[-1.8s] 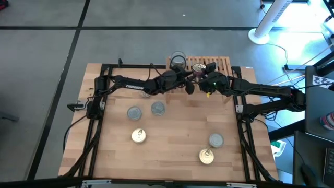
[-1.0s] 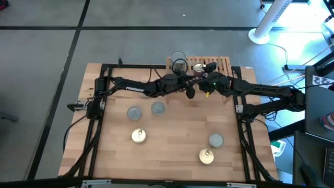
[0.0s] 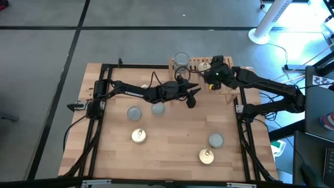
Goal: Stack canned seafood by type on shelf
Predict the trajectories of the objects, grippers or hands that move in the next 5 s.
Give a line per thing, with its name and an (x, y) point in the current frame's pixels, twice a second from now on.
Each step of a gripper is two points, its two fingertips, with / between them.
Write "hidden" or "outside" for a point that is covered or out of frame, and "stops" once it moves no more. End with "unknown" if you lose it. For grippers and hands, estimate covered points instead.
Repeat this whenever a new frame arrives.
grey-lidded can: (158, 109) (158, 109) (158, 109) (158, 109) (158, 109) (158, 109) (158, 109) (158, 110) (158, 111) (158, 117) (159, 120)
robot's left gripper: (199, 86)/(201, 89) (191, 104)/(192, 109) (166, 124)/(166, 129) (156, 117)/(156, 122) (156, 112)/(156, 117) (156, 112)/(156, 116) (156, 113)/(156, 116) (156, 115)/(156, 115) (157, 118)/(157, 118) (158, 125)/(158, 125) (160, 128)/(160, 128)
robot's right gripper: (209, 74)/(210, 64) (208, 85)/(210, 74) (201, 112)/(200, 100) (189, 130)/(186, 119) (182, 128)/(179, 120) (175, 131)/(172, 122) (172, 132)/(169, 124) (173, 132)/(170, 123) (171, 129)/(168, 120) (167, 128)/(165, 120) (165, 130)/(163, 122)

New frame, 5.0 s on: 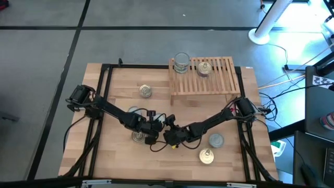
grey-lidded can: (159, 120) (159, 120) (161, 121) (161, 122) (163, 122) (169, 116) (180, 97) (186, 82) (183, 79) stops
robot's left gripper: (160, 128)/(160, 128) (160, 127)/(160, 127) (163, 128)/(163, 128) (162, 128)/(162, 128) (163, 127)/(164, 130) (166, 120)/(166, 124) (170, 107)/(171, 111) (175, 92)/(175, 93) (179, 87)/(179, 87) stops
robot's right gripper: (165, 130)/(163, 122) (165, 130)/(163, 122) (165, 129)/(163, 121) (165, 126)/(164, 120) (166, 126)/(165, 123) (171, 120)/(171, 116) (185, 99)/(186, 96) (189, 84)/(190, 80) (185, 84)/(186, 79) (185, 86)/(185, 82) (185, 86)/(185, 82)

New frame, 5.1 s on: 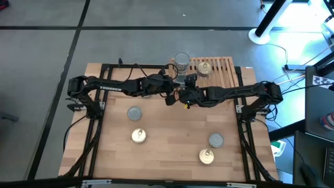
robot's left gripper: (179, 85)/(180, 85) (179, 84)/(179, 84) (179, 84)/(179, 85) (179, 87)/(179, 87) (166, 115)/(166, 115) (149, 134)/(149, 134) (136, 125)/(137, 129) (129, 128)/(132, 132) (130, 130)/(133, 133) (132, 132)/(135, 136) (132, 134)/(135, 138)
robot's right gripper: (185, 86)/(185, 82) (185, 89)/(184, 82) (185, 89)/(184, 81) (188, 90)/(187, 81) (186, 106)/(185, 96) (185, 129)/(182, 119) (176, 138)/(173, 129) (165, 145)/(165, 135) (156, 144)/(158, 137) (152, 145)/(156, 139) (152, 145)/(156, 140)

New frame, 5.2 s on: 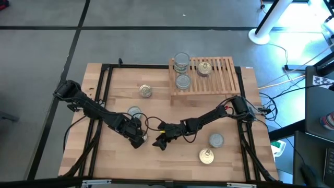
gold pull-tab can: (140, 136) (141, 143) (142, 143) (145, 143) (148, 143) (150, 142) stops
robot's left gripper: (133, 135)/(136, 138) (137, 138)/(137, 138) (137, 138)/(137, 138) (140, 139)/(140, 139) (143, 138)/(143, 138) (145, 137)/(145, 137) (149, 137)/(149, 137) (151, 136)/(151, 136) stops

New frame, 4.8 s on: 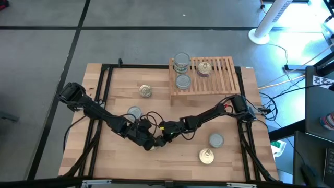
robot's left gripper: (153, 135)/(153, 135) (153, 135)/(153, 136) (151, 138)/(152, 138) (146, 134)/(148, 138) (144, 138)/(146, 142) (145, 142)/(145, 142) (147, 141)/(147, 141) (150, 139)/(150, 139) (153, 139)/(153, 139) (155, 140)/(155, 140) (156, 139)/(156, 139)
robot's right gripper: (154, 145)/(158, 142) (154, 144)/(158, 141) (155, 146)/(159, 142) (155, 147)/(159, 143) (155, 148)/(159, 144) (156, 148)/(159, 144) (157, 151)/(161, 147) (158, 149)/(162, 146) (159, 148)/(163, 145) (159, 150)/(163, 147) (159, 152)/(162, 148)

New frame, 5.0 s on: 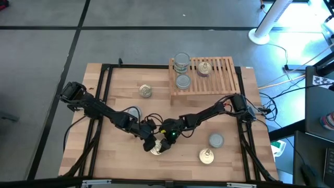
robot's right gripper: (159, 152)/(162, 148) (159, 150)/(163, 147) (160, 149)/(163, 145) (159, 150)/(162, 146) (160, 152)/(162, 147) (160, 152)/(162, 148) (160, 152)/(163, 149) (160, 150)/(163, 146) (158, 148)/(160, 144) stops

